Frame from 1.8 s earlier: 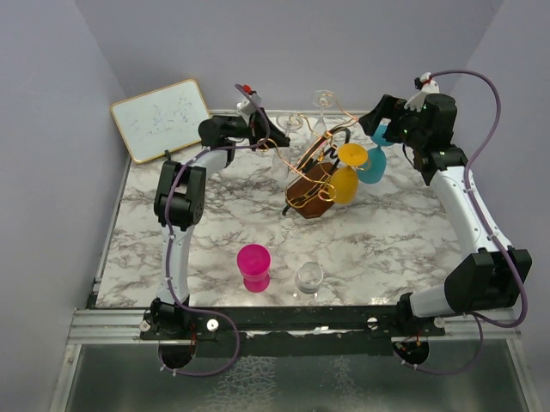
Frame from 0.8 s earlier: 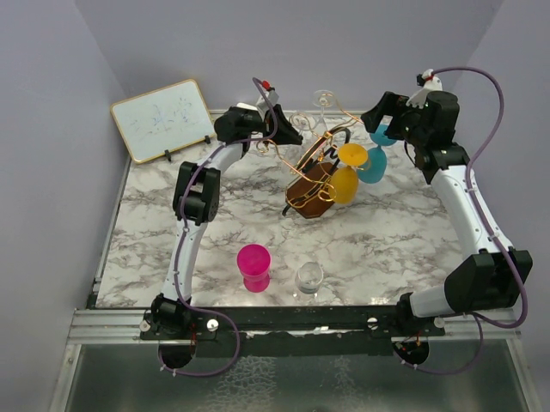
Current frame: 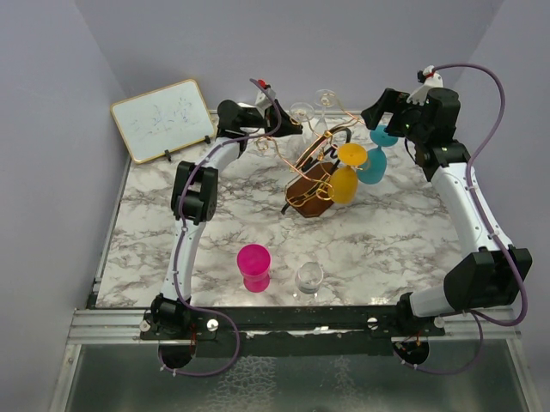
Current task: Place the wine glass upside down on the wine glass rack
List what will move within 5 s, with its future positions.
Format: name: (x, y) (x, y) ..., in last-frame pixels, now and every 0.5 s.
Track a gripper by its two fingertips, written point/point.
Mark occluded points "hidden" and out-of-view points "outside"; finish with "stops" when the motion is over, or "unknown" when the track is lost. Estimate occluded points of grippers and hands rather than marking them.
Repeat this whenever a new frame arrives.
clear wine glass: (298, 141) (289, 140) (287, 144) (289, 149) (287, 154) (290, 151) (290, 146) stops
robot's left gripper: (301, 128)/(300, 129) (293, 126)/(293, 126) (290, 131)/(290, 132) (294, 135)/(294, 135) (294, 136)/(294, 141) (292, 131)/(291, 145) (279, 121)/(284, 140) (244, 134)/(259, 153) (216, 143)/(239, 157) (186, 158)/(215, 173) (164, 169)/(196, 182)
robot's right gripper: (364, 113)/(392, 117) (364, 112)/(392, 117) (364, 114)/(391, 119) (363, 115)/(391, 119) (363, 116)/(391, 120) (363, 116)/(391, 120) (371, 115)/(401, 118) (367, 148)/(396, 134) (364, 237)/(380, 224) (351, 252)/(366, 243) (330, 275)/(342, 260)

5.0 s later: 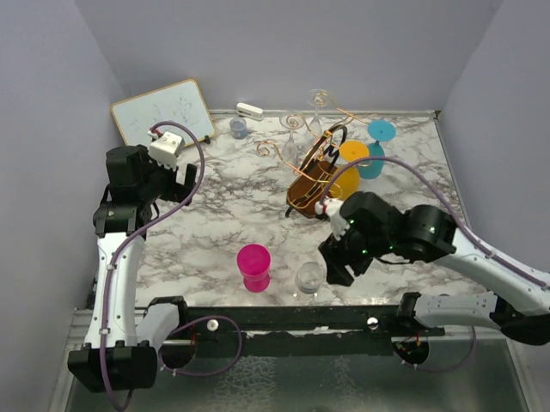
clear wine glass: (308, 281) (308, 281) (308, 281) (304, 281) (299, 234) (289, 161) (265, 108) (251, 93) stops
robot's left gripper: (164, 170)/(196, 183) (166, 181)/(197, 193) (170, 186)/(199, 199) (168, 186)/(198, 199) (175, 176)/(204, 190) (156, 144)/(186, 140) (193, 115)/(200, 104) (217, 88)/(215, 83) (229, 71)/(229, 71) (237, 70)/(237, 70) (240, 70)/(239, 69)
robot's right gripper: (329, 278)/(341, 262) (315, 267)/(331, 248) (310, 274)/(324, 256) (313, 271)/(316, 267) (318, 221)/(321, 217) (317, 157)/(322, 154) (273, 113)/(279, 110) (269, 101)/(274, 100) (261, 106)/(265, 106) (262, 106)/(265, 106) (257, 106)/(259, 106)

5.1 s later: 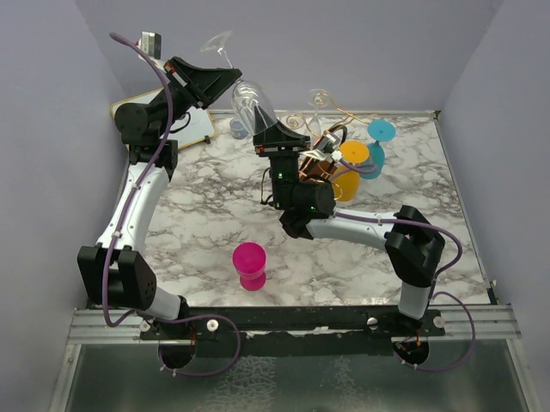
clear wine glass: (247, 96) (236, 90) (225, 83) (228, 116) (242, 184) (257, 193) (265, 183) (272, 172) (267, 165) (260, 160) (261, 170)
robot's left gripper: (240, 69)/(239, 69) (239, 63)/(240, 63) (227, 41)/(227, 42) (228, 109)/(228, 109) (251, 173)/(251, 174) (265, 184)/(266, 184) (273, 179)/(273, 179) (276, 163)/(276, 163) (270, 155)/(271, 156) (259, 149)/(260, 150) (266, 161)/(266, 162)
robot's right gripper: (256, 106)/(259, 106) (242, 126)/(262, 123) (226, 182)/(243, 163) (257, 174)/(280, 140) (264, 180)/(291, 152) (278, 176)/(306, 153) (284, 171)/(312, 150) (285, 170)/(314, 148) (284, 168)/(313, 144) stops

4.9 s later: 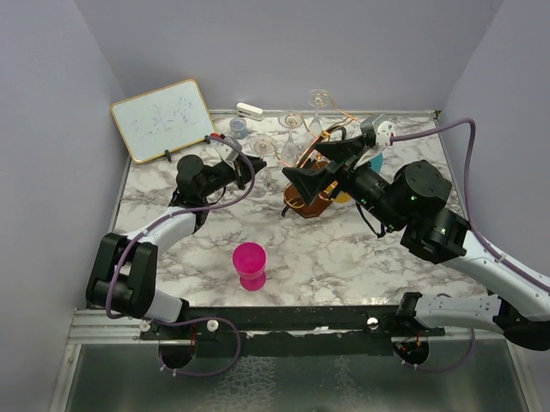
pink wine glass: (250, 265) (250, 265) (250, 265) (250, 265) (250, 265) (250, 265) (242, 239) (227, 194) (192, 111) (204, 101) (231, 123)
robot's left gripper: (266, 161)/(266, 161) (264, 161)/(269, 167) (252, 153)/(267, 170) (229, 161)/(250, 185) (234, 223)/(239, 241) (241, 235)/(245, 251) (241, 260)/(241, 260) (230, 186)/(230, 186) (170, 111)/(170, 111) (193, 121)/(193, 121) (223, 150)/(223, 150)
robot's right gripper: (285, 167)/(315, 143) (290, 168)/(320, 144) (290, 170)/(319, 146) (280, 177)/(308, 152) (294, 168)/(327, 145) (304, 170)/(339, 151) (317, 162)/(353, 146) (331, 142)/(367, 131) (274, 145)/(299, 126) (250, 140)/(262, 123) (240, 119)/(244, 110)

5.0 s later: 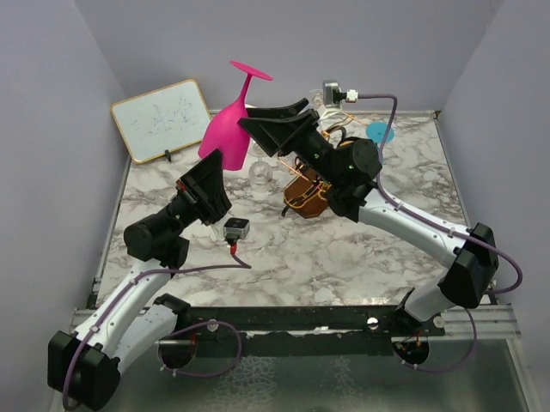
pink wine glass: (231, 124) (234, 125) (236, 127) (239, 129) (240, 128) (241, 139) (276, 185) (304, 225) (308, 234) (306, 215) (309, 207)
robot's left gripper: (223, 150)/(223, 150) (227, 153)/(227, 153) (229, 153)/(229, 153) (233, 155)/(233, 155) (234, 154)/(234, 154) (232, 140)/(240, 138) (226, 145)/(233, 174) (198, 148)/(225, 175) (188, 156)/(218, 178) (191, 161)/(220, 183) (192, 162)/(221, 185)
robot's right gripper: (240, 119)/(244, 110) (250, 111)/(250, 104) (241, 111)/(242, 104) (244, 104)/(245, 100) (248, 100)/(248, 99) (248, 107)/(248, 106) (314, 104)/(315, 103) (300, 219)/(301, 217) (302, 223)/(303, 221) (307, 201)/(308, 199) (309, 193)/(311, 192)

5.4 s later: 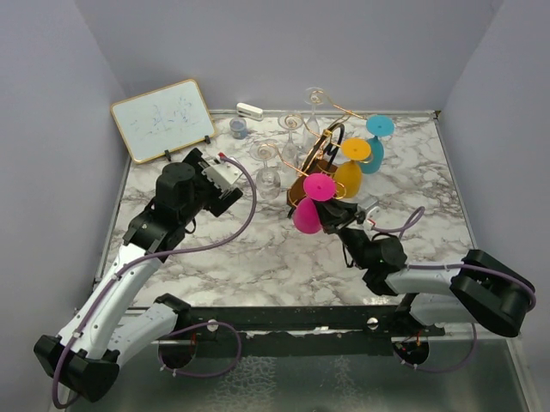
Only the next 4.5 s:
pink wine glass: (313, 204) (321, 203) (321, 213) (321, 215) (322, 218) (325, 211) (329, 203) (332, 200) (337, 203) (341, 206)
robot's right gripper: (315, 191)/(317, 189) (324, 189)/(325, 188) (322, 200)/(324, 199) (318, 203)/(319, 202) (319, 209)/(320, 207) (328, 199)/(329, 198) (332, 191)/(334, 190) (334, 186)/(336, 185) (349, 189)/(351, 188) (350, 193)/(352, 192)

